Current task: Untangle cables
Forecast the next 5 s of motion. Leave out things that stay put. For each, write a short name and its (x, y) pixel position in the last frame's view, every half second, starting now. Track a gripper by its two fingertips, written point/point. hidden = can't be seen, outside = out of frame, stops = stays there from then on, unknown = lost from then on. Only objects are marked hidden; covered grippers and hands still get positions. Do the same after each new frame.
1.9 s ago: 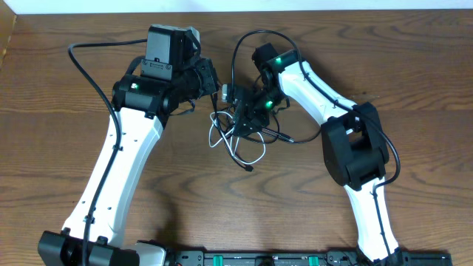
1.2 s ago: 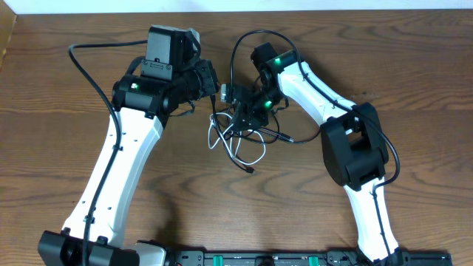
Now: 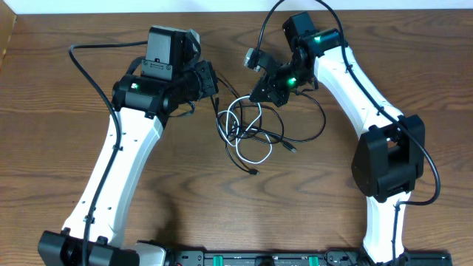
white cable: (244, 129) (244, 129) (266, 100) (280, 84) (257, 115) (250, 123) (250, 123) (256, 107) (263, 87) (270, 67) (269, 79)
black cable with large USB plug: (247, 126) (247, 126) (260, 106) (267, 94) (253, 112) (233, 118) (233, 118) (239, 108) (246, 94) (254, 81) (259, 85)
black cable with small plugs: (283, 122) (283, 122) (303, 105) (317, 92) (305, 94) (303, 96) (303, 96) (306, 92) (310, 87) (313, 82) (317, 82)
robot's left gripper: (213, 78)/(214, 78) (213, 79)/(214, 79) (211, 81)/(212, 80) (200, 97)/(202, 97) (192, 101)/(197, 100) (188, 65)/(191, 65) (193, 69)/(196, 68) (193, 70)/(197, 69) (192, 71)/(197, 70) (191, 72)/(199, 71) (197, 80)/(212, 77)
robot's right gripper: (251, 99)/(251, 99) (252, 99)/(252, 99) (274, 69)/(274, 69) (328, 2)/(328, 2) (327, 29)/(335, 28) (282, 63)/(295, 60) (248, 105)/(256, 96) (235, 114)/(240, 102) (240, 101)/(240, 101) (290, 23)/(290, 23) (313, 11)/(313, 11)

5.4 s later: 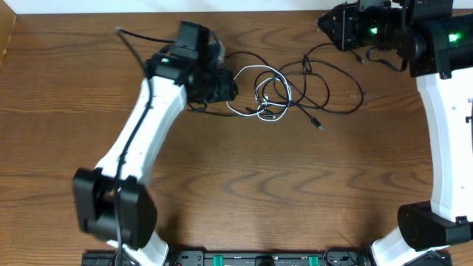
white cable: (266, 95) (266, 95) (266, 95) (266, 95) (250, 81) (232, 92) (240, 134) (253, 100) (239, 70) (238, 63) (235, 58)
black cable with large USB plug: (262, 92) (262, 92) (263, 92) (264, 93) (269, 87) (257, 112) (240, 137) (253, 126) (257, 105) (260, 117) (257, 119)
black cable with small plugs: (320, 83) (320, 83) (320, 83) (320, 83) (316, 83) (291, 95) (282, 103) (282, 106) (284, 102) (277, 98) (275, 98)
robot's left gripper: (221, 93)/(237, 91) (231, 115)/(245, 109) (236, 118)/(250, 112) (236, 113)/(238, 113) (223, 67)/(224, 67) (228, 69)/(230, 68) (232, 144)/(234, 144) (253, 50)/(254, 49) (224, 6)/(225, 5) outside outside
robot's right gripper: (320, 23)/(329, 21) (325, 21)/(344, 19) (326, 24)/(346, 22) (325, 27)/(347, 23) (323, 29)/(345, 26) (310, 41)/(331, 37) (307, 43)/(329, 39) (307, 43)/(329, 38) (297, 52)/(318, 42) (274, 68)/(291, 55) (247, 82)/(260, 66)

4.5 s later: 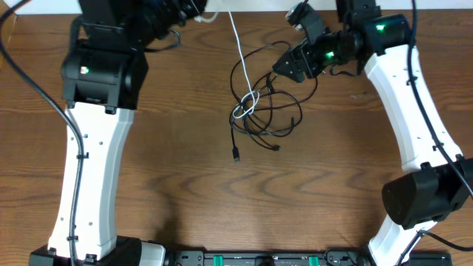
white cable: (238, 63) (235, 58) (236, 58) (236, 58) (253, 48) (248, 33) (254, 37) (278, 73) (273, 105) (277, 106) (281, 106)
black cable with small plugs: (277, 98) (275, 98) (275, 98) (275, 98) (276, 96) (284, 105) stops
robot's left gripper: outside outside outside outside outside (172, 8)/(174, 8) (189, 27)/(190, 26) (262, 55)/(263, 54) (264, 57)/(265, 56) (270, 59)/(271, 57) (242, 74)/(258, 58)
robot's right gripper: (274, 68)/(291, 55) (247, 82)/(260, 66) (246, 90)/(254, 83) (245, 93)/(246, 93) (274, 74)/(274, 74) (286, 41)/(286, 41) (278, 38)/(278, 38) (287, 63)/(287, 63) (274, 70)/(276, 69) (265, 74)/(271, 70) (288, 81)/(288, 81)

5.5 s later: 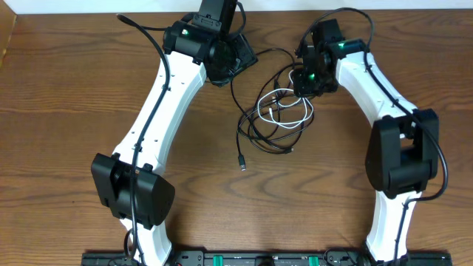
white cable: (286, 106) (287, 99) (288, 91) (308, 76) (340, 55) (378, 41) (434, 53) (454, 64) (456, 72) stops
robot's left gripper: (233, 72)/(252, 59) (233, 72)/(252, 60) (233, 72)/(252, 60) (231, 72)/(251, 60) (230, 73)/(250, 61) (229, 71)/(251, 63) (228, 68)/(249, 62) (228, 68)/(249, 62) (218, 57)/(241, 55) (199, 61)/(225, 59) (228, 87)/(250, 88)
robot's right gripper: (296, 92)/(299, 91) (291, 98)/(305, 95) (298, 91)/(298, 91) (309, 67)/(309, 67) (351, 36)/(351, 36) (415, 21)/(415, 21) outside (458, 58)/outside outside (410, 40)/(447, 50) (358, 53)/(392, 57)

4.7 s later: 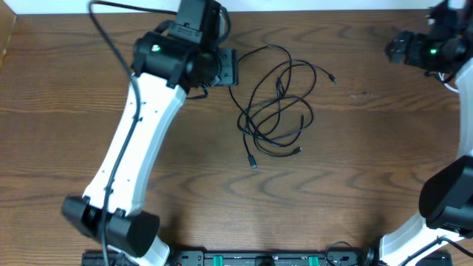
black cable with large USB plug: (266, 109) (266, 109) (266, 109) (266, 107) (267, 100) (267, 94) (243, 96) (218, 100) (218, 100) (219, 98) (228, 103)
robot's left gripper: (212, 72)/(236, 72) (246, 94)/(265, 97) (262, 105)/(276, 111) (261, 109)/(270, 113) (265, 103)/(266, 103) (268, 33)/(269, 33) outside (133, 9)/(135, 9) (138, 13)/(140, 12) (140, 13)/(143, 13) (147, 23)/(149, 22)
robot's right gripper: (384, 48)/(418, 55) (357, 55)/(390, 58) (356, 57)/(389, 61) (357, 53)/(390, 57) (356, 52)/(389, 55) (335, 51)/(366, 52) (311, 54)/(341, 52) (271, 62)/(295, 61) (246, 96)/(267, 100) (234, 114)/(250, 116) (251, 77)/(251, 77)

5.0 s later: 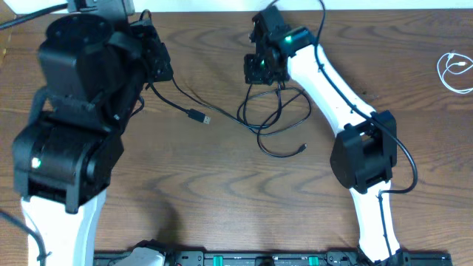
black cable with large USB plug: (228, 103) (229, 105) (230, 105) (230, 104) (232, 104) (238, 105) (240, 104) (240, 104) (246, 98) (260, 81) (261, 79)
black cable with small plugs: (282, 108) (282, 108) (280, 107) (278, 106) (277, 106) (277, 106) (277, 106) (277, 106) (290, 94) (325, 65) (353, 64)
robot's left gripper: (147, 23)/(149, 22) (155, 27)/(157, 26) (154, 29)/(156, 29) (154, 32)/(156, 32) (159, 44)/(161, 44) (175, 54)/(177, 54) (179, 57)/(181, 56) (179, 57)/(181, 56) (179, 57)/(181, 56) (178, 57)/(179, 56) (115, 57)/(117, 56)
robot's right gripper: (251, 77)/(251, 77) (248, 74)/(263, 73) (237, 105)/(252, 105) (222, 106)/(230, 106) (251, 93)/(251, 93) (294, 50)/(294, 50) (280, 65)/(294, 65) (267, 76)/(278, 77) (270, 80)/(270, 80) (337, 13)/(337, 13) (384, 6)/(384, 6)

